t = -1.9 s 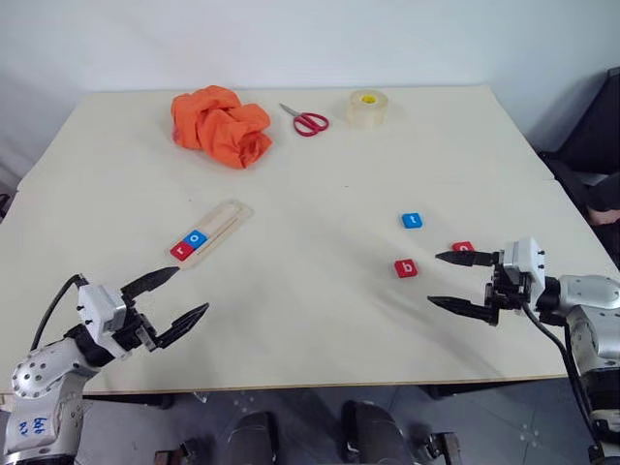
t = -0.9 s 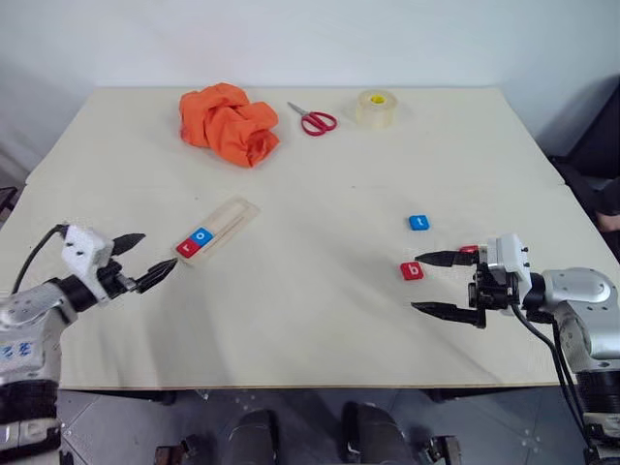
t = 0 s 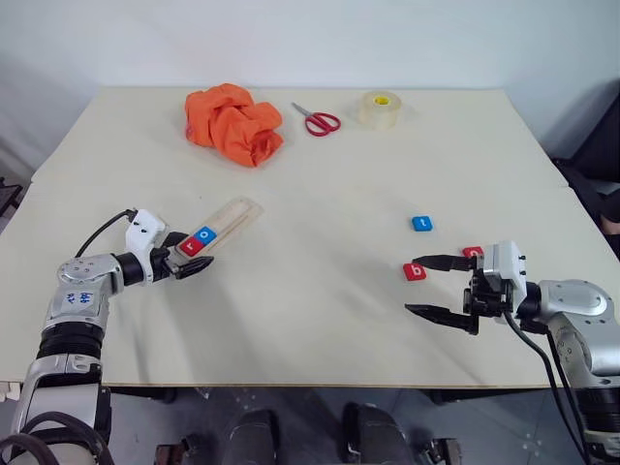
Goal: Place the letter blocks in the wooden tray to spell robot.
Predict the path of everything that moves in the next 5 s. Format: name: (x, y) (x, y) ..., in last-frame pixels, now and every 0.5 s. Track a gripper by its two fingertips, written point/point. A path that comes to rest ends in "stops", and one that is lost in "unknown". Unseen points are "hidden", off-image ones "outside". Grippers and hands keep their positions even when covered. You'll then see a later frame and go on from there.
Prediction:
wooden tray: (222, 231) (247, 239) (296, 262) (327, 284) (332, 290) stops
red letter r block: (191, 247) (214, 251) (260, 267) (291, 283) (296, 287) stops
blue letter o block: (205, 235) (237, 239) (289, 259) (322, 280) (327, 286) stops
left gripper: (190, 235)/(214, 258) (213, 240)/(231, 266) (261, 253)/(271, 286) (294, 266)/(299, 305) (301, 267)/(304, 309) (264, 261)/(269, 306) (256, 266)/(257, 312) (258, 264)/(258, 311) (259, 269)/(260, 316) (259, 275)/(261, 324) (255, 275)/(257, 324)
right gripper: (412, 260)/(404, 305) (413, 258)/(406, 304) (418, 261)/(410, 306) (422, 264)/(413, 309) (426, 262)/(414, 305) (470, 268)/(438, 287) (480, 296)/(445, 314) (485, 301)/(450, 320) (456, 282)/(421, 296) (418, 259)/(385, 267) (417, 262)/(395, 271)

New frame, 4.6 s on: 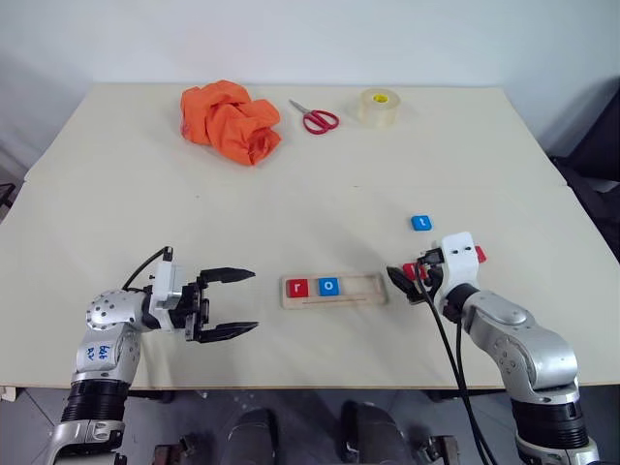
wooden tray: (334, 291) (332, 291) (331, 290) (331, 290) (331, 290) (331, 290) (330, 289) (331, 289) (328, 290) (323, 290) (322, 290)
blue letter o block: (328, 287) (326, 287) (326, 286) (326, 286) (326, 286) (326, 286) (325, 285) (327, 286) (323, 285) (318, 285) (311, 286)
red letter b block: (414, 271) (412, 270) (423, 284) (417, 294) (417, 294) (418, 293) (413, 283) (371, 279) (348, 283) (337, 282) (330, 282)
blue letter t block: (421, 223) (418, 223) (418, 222) (418, 222) (418, 222) (418, 221) (416, 220) (418, 221) (413, 220) (407, 218) (406, 218)
left gripper: (256, 274)/(259, 324) (255, 275)/(257, 325) (234, 272)/(237, 320) (235, 268)/(238, 315) (240, 270)/(243, 316) (240, 278)/(243, 327) (239, 281)/(242, 332) (238, 277)/(241, 328) stops
right gripper: (418, 259)/(387, 267) (417, 263)/(397, 272) (428, 277)/(413, 285) (428, 284)/(398, 291) (423, 268)/(406, 303) (420, 275)/(415, 304) (418, 274)/(415, 294) (375, 268)/(375, 289) (351, 271)/(352, 292) (340, 270)/(341, 292) (333, 269)/(334, 292)

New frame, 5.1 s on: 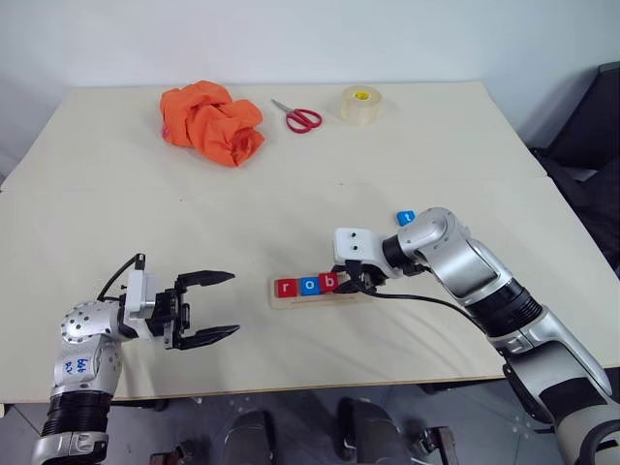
left gripper: (235, 276)/(240, 326) (237, 269)/(242, 319) (242, 269)/(247, 319) (241, 278)/(247, 327) (240, 275)/(247, 325) (242, 271)/(249, 321) (240, 275)/(246, 325) (239, 276)/(245, 325) (240, 270)/(247, 320) (245, 266)/(250, 314) (246, 259)/(251, 304)
right gripper: (332, 269)/(332, 292) (327, 264)/(331, 305) (337, 260)/(337, 276) (325, 266)/(325, 270) (327, 273)/(326, 277) (346, 274)/(345, 278) (339, 284)/(339, 288) (333, 283)/(332, 287) (336, 279)/(335, 283) (407, 244)/(389, 281) (508, 278)/(465, 292)

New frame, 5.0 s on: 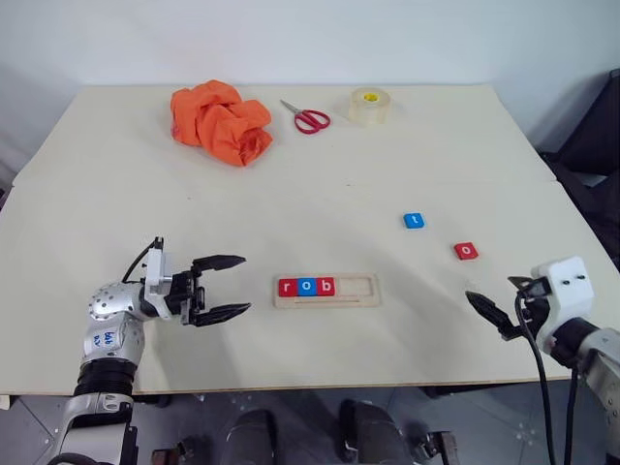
red letter o block: (466, 251) (466, 251) (466, 251) (467, 252) (467, 251) (449, 261) (424, 288) (422, 290) (421, 289) (405, 280) (360, 275)
left gripper: (246, 259)/(251, 304) (247, 259)/(251, 303) (246, 259)/(250, 303) (245, 264)/(248, 310) (241, 272)/(243, 321) (241, 270)/(244, 317) (246, 268)/(248, 315) (246, 277)/(248, 325) (251, 287)/(252, 338) (249, 287)/(252, 337) (252, 273)/(255, 321)
right gripper: (508, 278)/(465, 292) (523, 280)/(478, 290) (517, 276)/(472, 288) (486, 251)/(448, 257) (475, 246)/(455, 250) (457, 256)/(437, 259) (435, 282)/(409, 284) (438, 259)/(407, 283) (427, 267)/(422, 301) (408, 270)/(405, 291) (363, 264)/(362, 286)

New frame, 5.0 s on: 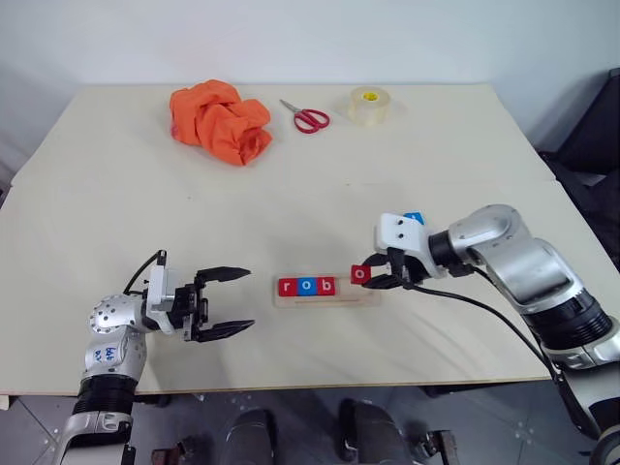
red letter o block: (360, 274) (351, 284) (343, 284) stops
blue letter t block: (414, 220) (412, 220) (411, 220) (409, 219) (408, 219) (405, 218) (408, 219) (403, 217) (412, 221) (413, 266) (411, 273)
left gripper: (252, 272)/(255, 321) (250, 281)/(255, 331) (248, 281)/(254, 332) (248, 276)/(254, 326) (248, 265)/(253, 312) (244, 260)/(250, 308) (237, 265)/(243, 313) (231, 266)/(235, 315) (231, 263)/(236, 312) (233, 256)/(239, 302) (235, 254)/(240, 301)
right gripper: (363, 264)/(362, 286) (353, 272)/(353, 294) (345, 270)/(344, 295) (352, 254)/(350, 295) (424, 238)/(400, 269) (462, 235)/(429, 256) (422, 210)/(398, 219) (410, 210)/(391, 220) (420, 216)/(403, 225) (421, 262)/(403, 269) (420, 260)/(392, 278)

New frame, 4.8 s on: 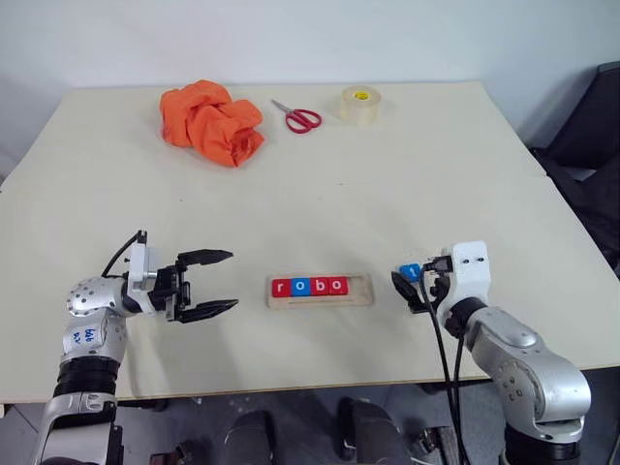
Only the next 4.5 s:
blue letter t block: (411, 272) (412, 273) (412, 272) (406, 272) (383, 274) (366, 277) (359, 281) (354, 284) stops
left gripper: (233, 254)/(239, 300) (237, 256)/(242, 302) (237, 268)/(242, 317) (237, 273)/(241, 323) (237, 268)/(242, 318) (237, 266)/(242, 316) (237, 268)/(242, 318) (237, 269)/(242, 319) (237, 261)/(246, 308) (235, 253)/(248, 297)
right gripper: (424, 264)/(391, 272) (411, 252)/(393, 290) (407, 259)/(403, 291) (403, 262)/(403, 286) (382, 263)/(380, 284) (364, 266)/(363, 288) (356, 269)/(356, 291) (349, 271)/(351, 294) (359, 260)/(360, 295) (385, 258)/(383, 302)

